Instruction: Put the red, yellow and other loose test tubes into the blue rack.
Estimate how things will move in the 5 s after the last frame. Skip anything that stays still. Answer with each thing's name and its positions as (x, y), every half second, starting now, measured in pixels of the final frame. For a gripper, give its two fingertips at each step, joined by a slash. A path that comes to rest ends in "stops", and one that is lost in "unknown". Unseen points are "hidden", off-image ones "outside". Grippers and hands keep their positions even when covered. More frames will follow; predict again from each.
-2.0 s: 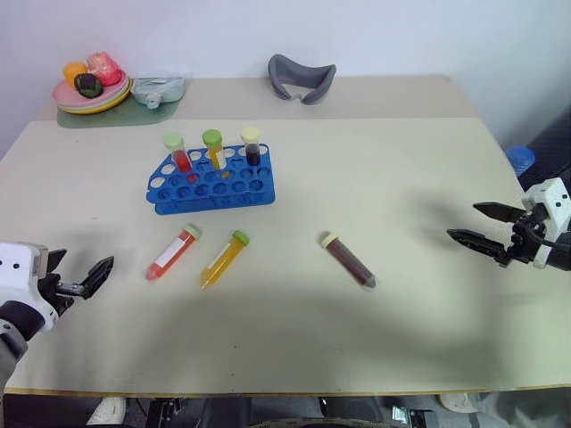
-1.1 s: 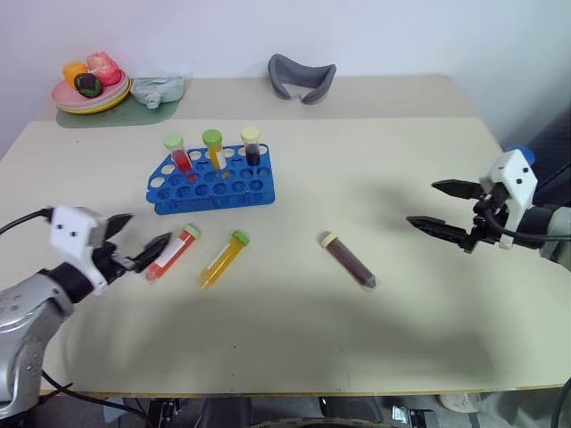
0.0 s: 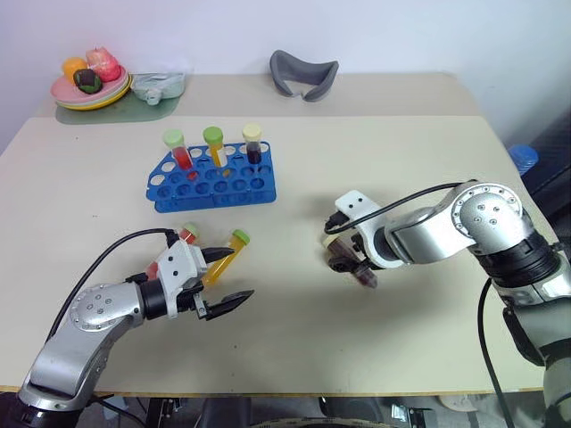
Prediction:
dark brown test tube with cream cap: (349, 259) (349, 259) (346, 256) (345, 255) (345, 255) (343, 250) (269, 136) (246, 150) (238, 154) (239, 170) (242, 174)
red test tube with pale green cap: (173, 252) (173, 252) (173, 252) (173, 252) (173, 252) (173, 252) (170, 252) (167, 254) stops
left gripper: (235, 251)/(254, 291) (236, 251)/(255, 291) (224, 240)/(246, 280) (216, 241)/(239, 279) (229, 243)/(252, 284) (231, 240)/(253, 280) (167, 189)/(206, 210) (153, 200)/(193, 214) (151, 208)/(190, 220) (153, 212)/(191, 224) (171, 223)/(206, 237)
right gripper: (353, 243)/(329, 264) (353, 248)/(337, 258) (344, 233)/(328, 241) (342, 234)/(325, 241) (354, 247)/(337, 260) (349, 244)/(334, 254) (277, 140)/(259, 149) (255, 151)/(236, 158) (247, 155)/(226, 160) (250, 144)/(217, 163) (273, 159)/(249, 191)

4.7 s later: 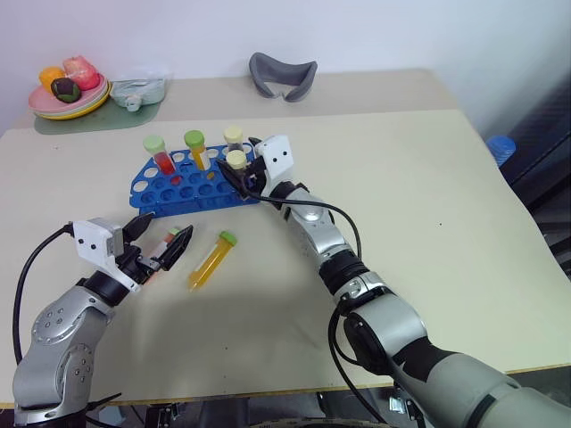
dark brown test tube with cream cap: (240, 174) (244, 173) (248, 173) (254, 173) (254, 173) (254, 173) (259, 173) stops
yellow test tube with green cap: (213, 260) (216, 260) (219, 259) (224, 259) (219, 255) (219, 255) (213, 213) (184, 154) (213, 156) (223, 160) (222, 160)
red test tube with pale green cap: (161, 256) (165, 255) (168, 254) (173, 252) (173, 252) (173, 252) (175, 251) stops
left gripper: (153, 212)/(193, 226) (182, 230)/(214, 245) (211, 249)/(236, 265) (214, 247)/(244, 266) (209, 251)/(232, 265) (209, 253)/(225, 263) (202, 215)/(221, 222) (180, 159)/(198, 158) (205, 158)/(225, 156) (214, 160)/(235, 160) (213, 163)/(234, 162)
right gripper: (249, 137)/(216, 160) (289, 174)/(270, 211) (328, 210)/(325, 263) (323, 219)/(320, 274) (324, 220)/(320, 274) (324, 221)/(320, 274) (321, 228)/(317, 280) (314, 232)/(306, 282) (312, 231)/(303, 280) stops

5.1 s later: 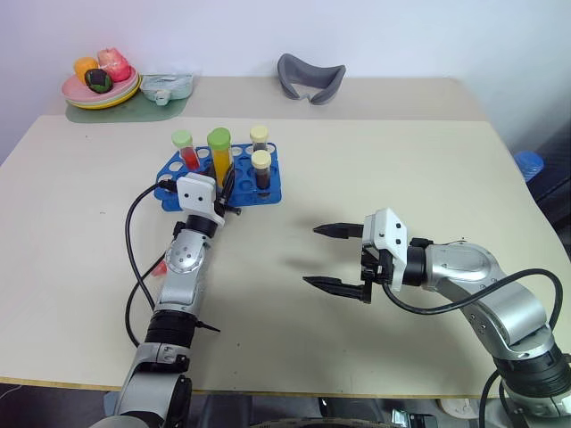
yellow test tube with green cap: (222, 160) (225, 167) (225, 175) (225, 175) (218, 176) stops
red test tube with pale green cap: (179, 249) (179, 249) (179, 249) (179, 249) (173, 252) (173, 252) (173, 252) (165, 248) (136, 175) (143, 145) (161, 156)
left gripper: (212, 164)/(234, 163) (215, 167)/(236, 166) (201, 158)/(243, 171) (159, 160)/(203, 179) (170, 205)/(200, 228) (161, 238)/(188, 261) (161, 236)/(190, 257) (157, 240)/(176, 250) (123, 167)/(150, 175) (131, 139)/(156, 141) (151, 150)/(174, 148)
right gripper: (312, 230)/(302, 277) (312, 229)/(302, 276) (312, 229)/(302, 276) (311, 230)/(302, 279) (310, 225)/(306, 276) (306, 232)/(301, 284) (302, 235)/(297, 286) (301, 235)/(295, 286) (298, 234)/(293, 286) (297, 221)/(284, 267) (298, 214)/(279, 256)

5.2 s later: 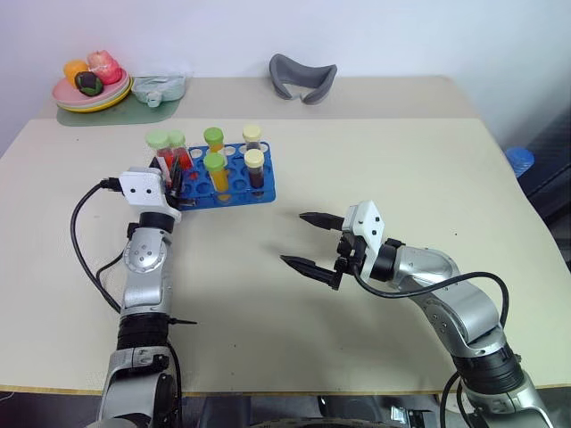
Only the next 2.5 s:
red test tube with pale green cap: (164, 162) (169, 165) (172, 167) (177, 173) (177, 176) (177, 179)
left gripper: (155, 157)/(178, 155) (160, 160)/(181, 158) (163, 164)/(185, 162) (168, 170)/(189, 168) (139, 197)/(172, 201) (111, 223)/(154, 234)
right gripper: (299, 215)/(280, 256) (299, 215)/(280, 256) (299, 216)/(280, 257) (299, 216)/(280, 257) (346, 212)/(324, 247) (392, 208)/(369, 238)

